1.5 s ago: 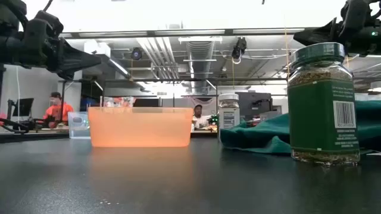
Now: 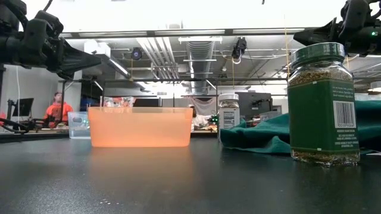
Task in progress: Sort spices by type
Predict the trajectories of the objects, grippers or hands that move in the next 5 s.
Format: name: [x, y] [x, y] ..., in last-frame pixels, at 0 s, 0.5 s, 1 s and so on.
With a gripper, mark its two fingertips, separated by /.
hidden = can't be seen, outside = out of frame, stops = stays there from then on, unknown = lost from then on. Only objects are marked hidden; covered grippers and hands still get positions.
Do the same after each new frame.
robot's left gripper: [101, 61]/[101, 61] [101, 61]/[101, 61] [101, 61]/[101, 61] [101, 43]/[101, 43] [88, 5]/[88, 5] [100, 2]/[100, 2] [81, 18]/[81, 18] [104, 5]/[104, 5] [128, 16]/[128, 16] [143, 72]/[143, 72] [138, 116]/[138, 116]
robot's right gripper: [291, 42]/[291, 42] [291, 42]/[291, 42] [291, 42]/[291, 42] [291, 42]/[291, 42] [297, 17]/[296, 18] [268, 7]/[268, 7] [258, 5]/[258, 5] outside outside outside outside

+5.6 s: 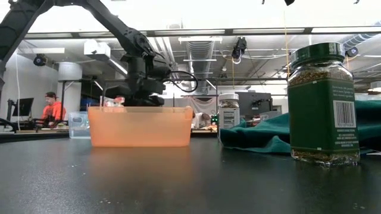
brown and red seasoning packet: hidden hidden hidden hidden [163, 92] [162, 43] [147, 37] [135, 67] [145, 114] [154, 128] [155, 136]
robot's left gripper: [142, 127]/[139, 127] [151, 132]/[140, 133] [149, 139]/[141, 140] [146, 138]/[145, 138] [169, 86]/[169, 86] [172, 35]/[172, 35] [151, 43]/[151, 43] [143, 74]/[143, 74] [153, 116]/[153, 116] [158, 114]/[159, 114] [158, 102]/[157, 101]

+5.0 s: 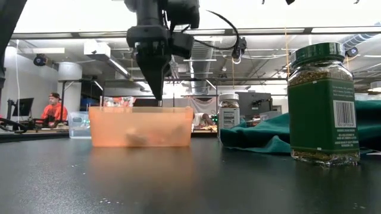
small herb jar with green label: hidden hidden hidden hidden hidden hidden hidden hidden [230, 97] [254, 85] [277, 82]
robot's left gripper: [159, 101]/[158, 99] [149, 126]/[149, 126] [155, 71]/[155, 71] [146, 24]/[146, 24] [134, 9]/[134, 9] [130, 11]/[130, 11] [130, 13]/[130, 13] [133, 17]/[133, 17] stops
robot's right gripper: [249, 1]/[249, 1] [251, 5]/[251, 5] outside [227, 10]/[227, 10] [221, 64]/[225, 66] [215, 96]/[230, 100] [216, 110]/[231, 111] [220, 115]/[230, 115] [223, 95]/[232, 97] [258, 73]/[267, 74] [276, 81]/[286, 81]

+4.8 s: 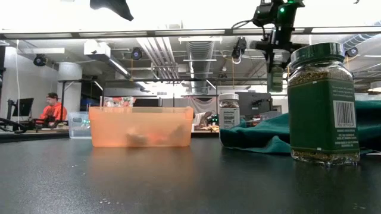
small herb jar with green label: [276, 74] [279, 99] [278, 113] [274, 117] [275, 121] stops
robot's left gripper: [133, 20]/[133, 20] [133, 20]/[133, 20] [133, 20]/[133, 20] [133, 20]/[133, 20] [134, 19]/[134, 19] [134, 19]/[134, 19] [134, 19]/[134, 19] [134, 19]/[134, 19] [139, 21]/[139, 21] [143, 15]/[143, 15] [143, 16]/[143, 16]
robot's right gripper: [272, 74]/[281, 74] [275, 97]/[285, 98] [272, 106]/[283, 106] [269, 109]/[279, 110] [270, 113]/[280, 113] [268, 114]/[282, 114] [270, 102]/[285, 101] [272, 71]/[285, 73] [266, 53]/[276, 59] [320, 58]/[328, 62] [346, 81]/[353, 82]

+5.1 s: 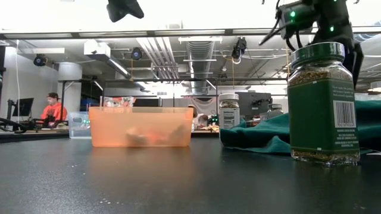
brown and orange seasoning packet: hidden hidden hidden hidden hidden hidden [242, 47] [199, 23] [163, 5] [158, 10] [159, 8]
robot's left gripper: [143, 16]/[143, 16] [143, 17]/[143, 17] [144, 18]/[144, 18] [144, 18]/[144, 18] [146, 17]/[146, 17] outside outside outside [169, 11]/outside [154, 16]/[154, 15] [147, 25]/[147, 24]
robot's right gripper: [345, 90]/[352, 91] [346, 125]/[353, 124] [356, 142]/[362, 137] [362, 150]/[364, 147] [355, 137]/[355, 137] [293, 73]/[293, 73] [239, 17]/[239, 17] outside outside outside [182, 0]/[186, 10]

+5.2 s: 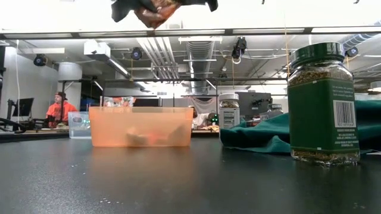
brown and orange seasoning packet: [160, 7] [158, 1] [152, 4] [146, 12] [139, 22] [146, 50] [144, 77] [135, 98] [131, 112] [131, 113] [133, 115]
robot's left gripper: [156, 13]/[157, 12] [157, 0]/outside [149, 9]/[149, 8] [141, 17]/[141, 16] [135, 22]/[135, 19] [121, 38]/[123, 29] [116, 31]/[123, 30] [112, 25]/[121, 25] [110, 26]/[118, 26] stops
robot's right gripper: outside/[180, 4] outside/[181, 2] outside [167, 4]/[172, 18] [162, 17]/[162, 17] [167, 40]/[167, 40] [168, 58]/[168, 58] [148, 70]/[148, 70] [147, 85]/[148, 85] [147, 85]/[148, 85] [144, 81]/[148, 85]

